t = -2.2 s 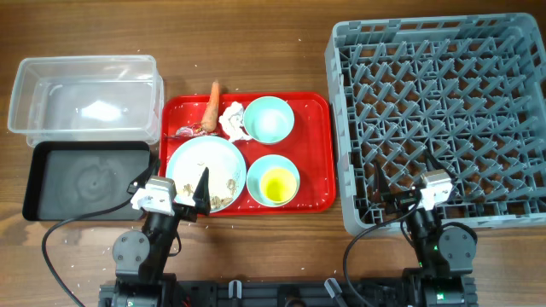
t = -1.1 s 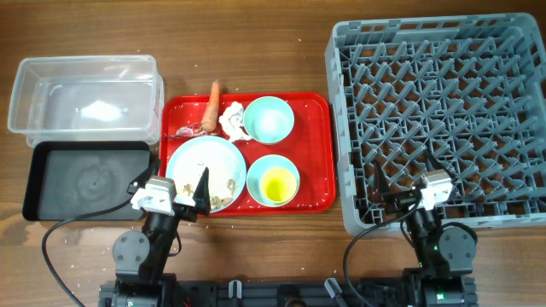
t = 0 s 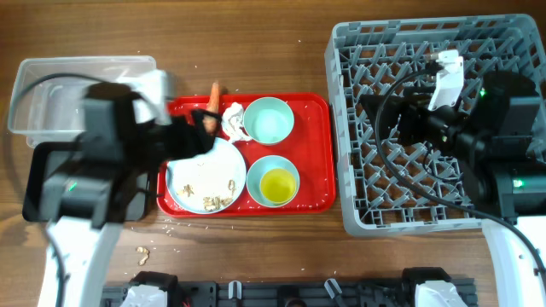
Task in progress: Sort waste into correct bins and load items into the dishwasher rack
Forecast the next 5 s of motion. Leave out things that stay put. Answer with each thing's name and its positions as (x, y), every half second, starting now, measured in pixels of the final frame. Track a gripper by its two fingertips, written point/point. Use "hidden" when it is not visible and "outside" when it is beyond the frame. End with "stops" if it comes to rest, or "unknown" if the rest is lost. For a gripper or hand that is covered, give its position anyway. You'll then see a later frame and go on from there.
yellow cup: (278, 184) (278, 184) (252, 117) (262, 106) (267, 107) (286, 96) (339, 121) (373, 152) (367, 148) (367, 148) hidden
left gripper: (217, 115)/(212, 143) (266, 182)/(273, 184) (230, 116)/(232, 127) (239, 106)/(239, 121) (243, 106)/(243, 126) (250, 100)/(248, 127) (248, 99)/(241, 122) (242, 97)/(232, 119) (241, 101)/(222, 123) (235, 120)/(221, 141) (238, 142)/(229, 166)
right gripper: (362, 100)/(377, 130) (378, 106)/(382, 130) (353, 92)/(367, 121) (284, 88)/(271, 118) (276, 92)/(264, 125) (300, 88)/(290, 111) (341, 115)/(345, 129) (367, 140)/(382, 151) (362, 125)/(364, 142) (332, 141)/(334, 161) (342, 135)/(345, 156)

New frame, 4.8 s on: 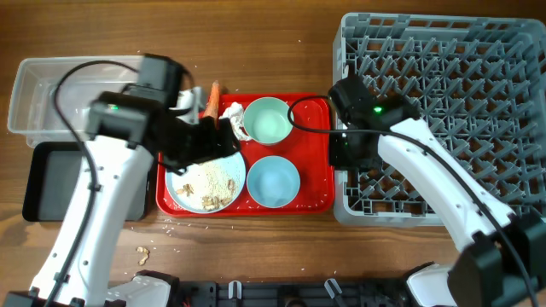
light blue bowl: (273, 181) (273, 181) (285, 159) (298, 137) (424, 68) (456, 65) (452, 69) (455, 67) (451, 67) (434, 67) (409, 85)
left gripper: (234, 130)/(237, 149) (244, 160)/(218, 190) (205, 125)/(201, 155) (166, 89)/(184, 121) stops
right gripper: (336, 148)/(338, 166) (351, 115)/(357, 142) (333, 125)/(339, 143) (316, 134)/(322, 145) (420, 76)/(428, 78) (454, 73)/(463, 72) (452, 76)/(461, 75) (455, 71)/(464, 69) (452, 70)/(461, 67) (430, 70)/(439, 67) (333, 88)/(341, 101)

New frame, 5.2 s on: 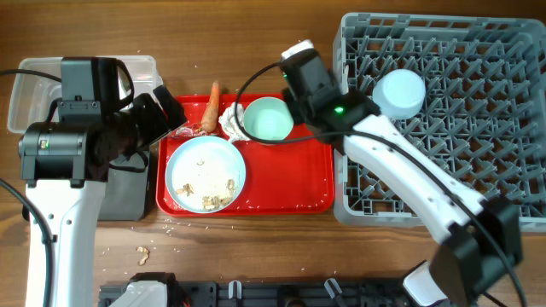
mint green bowl: (268, 120) (283, 104) (303, 84) (543, 70) (543, 72) (499, 86) (467, 96) stops
right gripper: (288, 96)/(294, 118) (290, 101)/(301, 114) (312, 92)/(321, 97) (533, 80)/(542, 82) (537, 85)/(544, 88) (471, 70)/(483, 66) (382, 96)/(393, 99) (326, 158)/(332, 177) (321, 158)/(331, 173) (293, 136)/(312, 154) (325, 151)/(357, 179)

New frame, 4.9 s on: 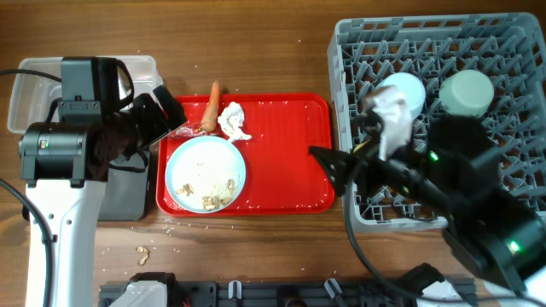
crumpled white napkin: (233, 122) (233, 122) (233, 122) (233, 122) (233, 122) (233, 123) (223, 128) (152, 156) (132, 186) (131, 194) (131, 194)
left gripper: (163, 87)/(183, 119) (163, 87)/(183, 119) (163, 87)/(183, 119) (163, 87)/(183, 119) (184, 81)/(201, 111) (212, 93)/(225, 113) (219, 125)/(230, 131) (149, 146)/(158, 151) (142, 114)/(159, 129) (190, 93)/(204, 112) (202, 106)/(215, 113)
right gripper: (310, 149)/(336, 187) (367, 155)/(416, 158) (370, 161)/(421, 151) (363, 164)/(411, 152) stops

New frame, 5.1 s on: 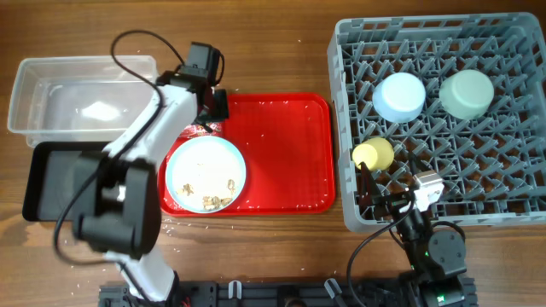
red candy wrapper: (195, 129) (195, 129) (195, 129) (195, 129) hidden hidden (193, 129) (193, 129) (194, 119) (154, 107) hidden
left gripper: (206, 110)/(218, 113) (95, 174)/(106, 180) (118, 130)/(137, 144) (187, 113)/(208, 123) (211, 124)/(229, 129) (201, 128)/(218, 132) (181, 128)/(194, 133) (174, 128)/(182, 134) (174, 112)/(179, 118) (135, 96)/(139, 101) (152, 100)/(162, 114)

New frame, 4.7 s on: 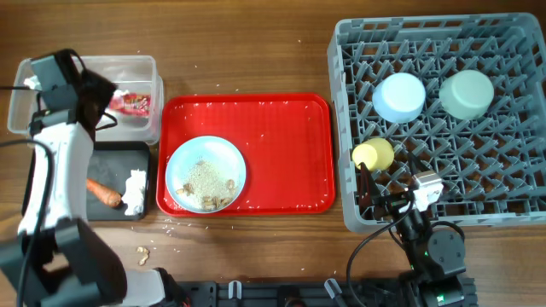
crumpled white napkin: (134, 192) (134, 192) (134, 192) (134, 192) (134, 192) (134, 196) (139, 201) (143, 206) hidden (121, 115) (121, 115)
orange carrot: (99, 189) (99, 189) (99, 189) (99, 189) (99, 189) hidden hidden hidden (113, 174) stops
left gripper: (109, 92)/(113, 97) (180, 115)/(192, 131) (235, 165)/(246, 174) (239, 170)/(248, 181) (144, 162)/(159, 173) (127, 187)/(141, 195) (132, 190)/(142, 195) (136, 193)/(142, 195) (103, 104)/(108, 110) (220, 132)/(232, 145) (240, 172)/(249, 182)

